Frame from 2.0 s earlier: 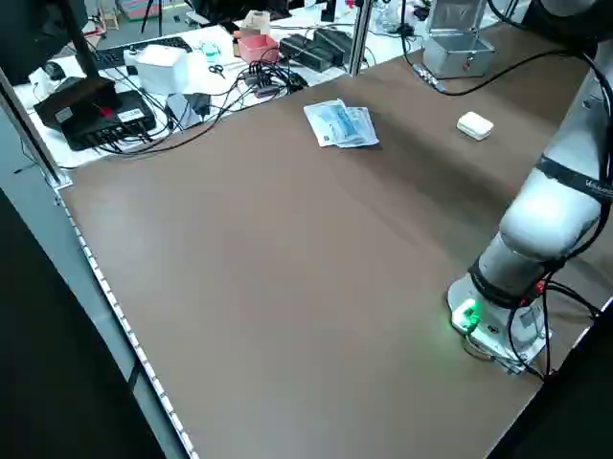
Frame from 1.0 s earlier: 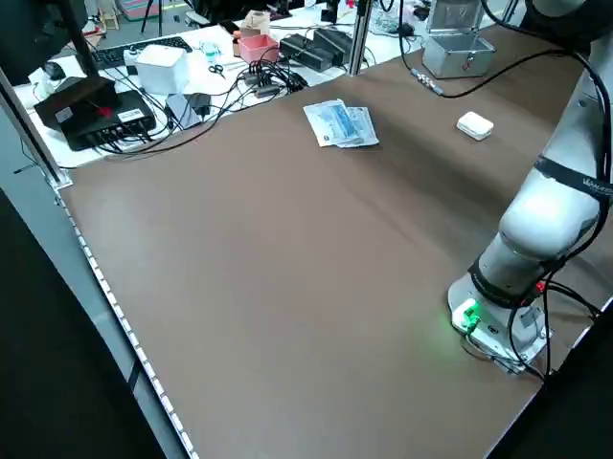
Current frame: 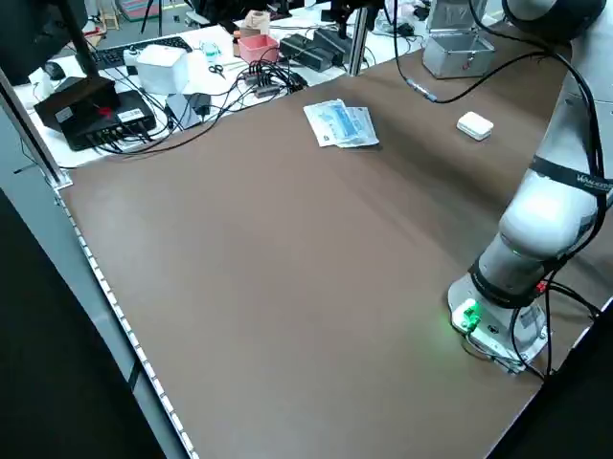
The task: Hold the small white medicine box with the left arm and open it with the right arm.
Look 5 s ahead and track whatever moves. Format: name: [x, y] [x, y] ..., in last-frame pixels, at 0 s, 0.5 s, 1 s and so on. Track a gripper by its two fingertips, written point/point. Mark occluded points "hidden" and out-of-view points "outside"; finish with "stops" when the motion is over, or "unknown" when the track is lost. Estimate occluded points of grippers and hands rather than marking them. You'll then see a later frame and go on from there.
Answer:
left gripper: [343, 38]/[372, 29] [350, 30]/[379, 18] [357, 22]/[382, 13] [368, 13]/[381, 16] [381, 37]/[385, 35] [395, 61]/[389, 53] [407, 83]/[394, 71] [418, 97]/[405, 84] [430, 109]/[418, 96] [450, 117]/[438, 103] [466, 123]/[453, 110]
right gripper: outside outside outside outside outside outside outside outside [501, 70]/[514, 78] [496, 80]/[510, 90] [490, 90]/[506, 100]

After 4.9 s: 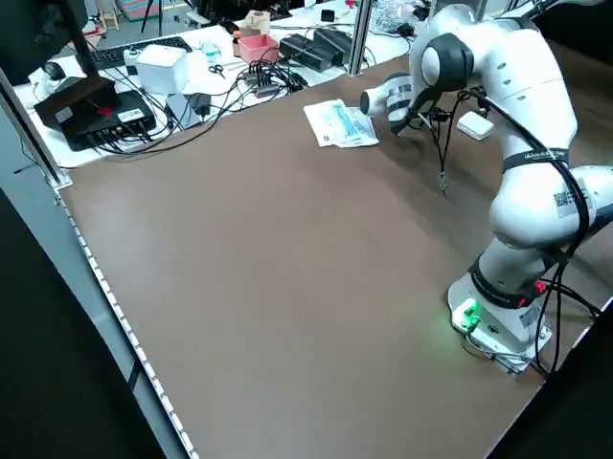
left gripper: [465, 122]/[452, 109] [469, 126]/[457, 113] [474, 130]/[462, 116] [475, 132]/[463, 117] [475, 133]/[463, 118] [475, 133]/[463, 119] [475, 133]/[463, 119] [475, 133]/[463, 119] [474, 132]/[463, 119] stops
right gripper: [491, 88]/[507, 99] [487, 94]/[503, 105] [483, 100]/[500, 111] [481, 103]/[497, 115] [479, 106]/[496, 118] [477, 108]/[494, 120] [476, 110]/[493, 121] [474, 112]/[492, 122] [474, 115]/[491, 125] stops

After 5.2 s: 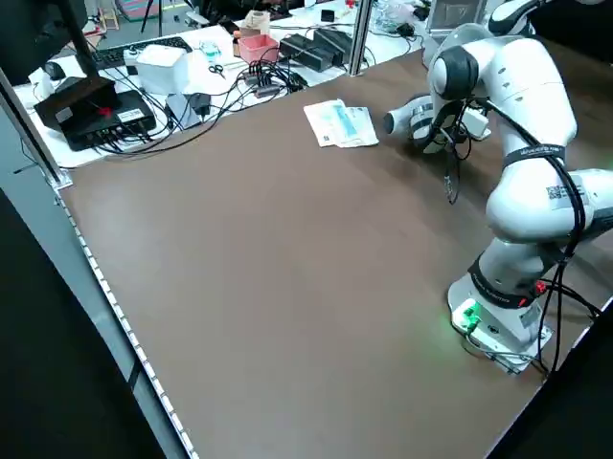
left gripper: [471, 128]/[465, 121] [471, 128]/[464, 121] [469, 129]/[461, 119] [465, 128]/[455, 116] [443, 117]/[434, 105] [421, 106]/[412, 94] [401, 95]/[391, 83] [388, 84]/[375, 72] [373, 83]/[369, 69] [356, 91]/[371, 73] [341, 96]/[366, 78]
right gripper: [478, 118]/[487, 123] [477, 117]/[484, 122] [476, 117]/[483, 121] [474, 117]/[481, 121] [470, 124]/[476, 126] [466, 131]/[471, 132] [463, 137]/[466, 137] [462, 137]/[466, 137] [464, 126]/[468, 126] [468, 104]/[472, 104] outside

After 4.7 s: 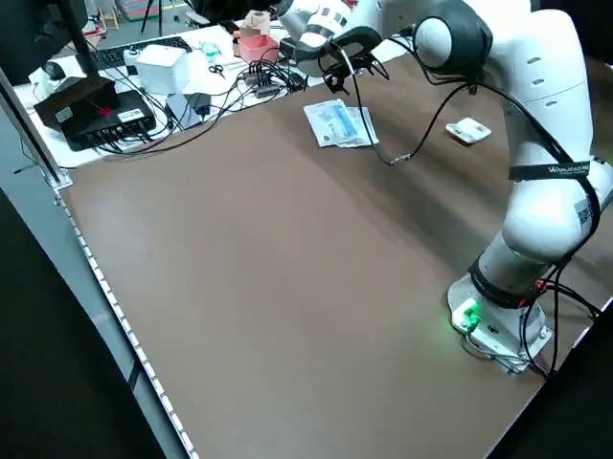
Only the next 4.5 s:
left gripper: [349, 95]/[373, 75] [335, 97]/[359, 80] [321, 100]/[346, 86] [317, 86]/[344, 75] [318, 64]/[348, 55] [320, 49]/[349, 40] [321, 35]/[349, 25] [324, 27]/[353, 18] [329, 23]/[359, 14] [333, 18]/[364, 10]

